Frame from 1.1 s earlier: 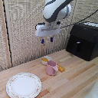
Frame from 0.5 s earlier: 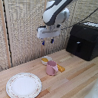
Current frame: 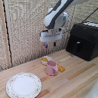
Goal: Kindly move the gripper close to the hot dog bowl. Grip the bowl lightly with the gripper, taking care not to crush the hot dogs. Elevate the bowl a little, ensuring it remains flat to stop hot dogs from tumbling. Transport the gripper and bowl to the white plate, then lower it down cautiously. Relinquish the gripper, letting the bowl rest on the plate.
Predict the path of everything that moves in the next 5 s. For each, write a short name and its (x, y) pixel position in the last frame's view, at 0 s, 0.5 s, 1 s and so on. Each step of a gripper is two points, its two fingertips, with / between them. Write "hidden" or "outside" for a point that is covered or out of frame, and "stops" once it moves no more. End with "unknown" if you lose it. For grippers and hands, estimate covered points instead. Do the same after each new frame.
small white bowl: (47, 60) (47, 60) (47, 60) (48, 60) (49, 59) (48, 57) (47, 51) (44, 48) (37, 52) (30, 57) (26, 66)
yellow-brown hot dog: (45, 60) (45, 60) (45, 60) (46, 59) (47, 59) (46, 57) (46, 50) (42, 47) (35, 52) (28, 57) (25, 66)
gripper: (55, 46)/(47, 47) (56, 52)/(49, 53) (57, 57)/(50, 58) (58, 60)/(51, 61) (55, 60)/(52, 61) (53, 58)/(53, 58) (53, 50)/(53, 50) (49, 44)/(49, 44) (42, 45)/(41, 45) (36, 51)/(35, 51) (30, 66)/(30, 66)

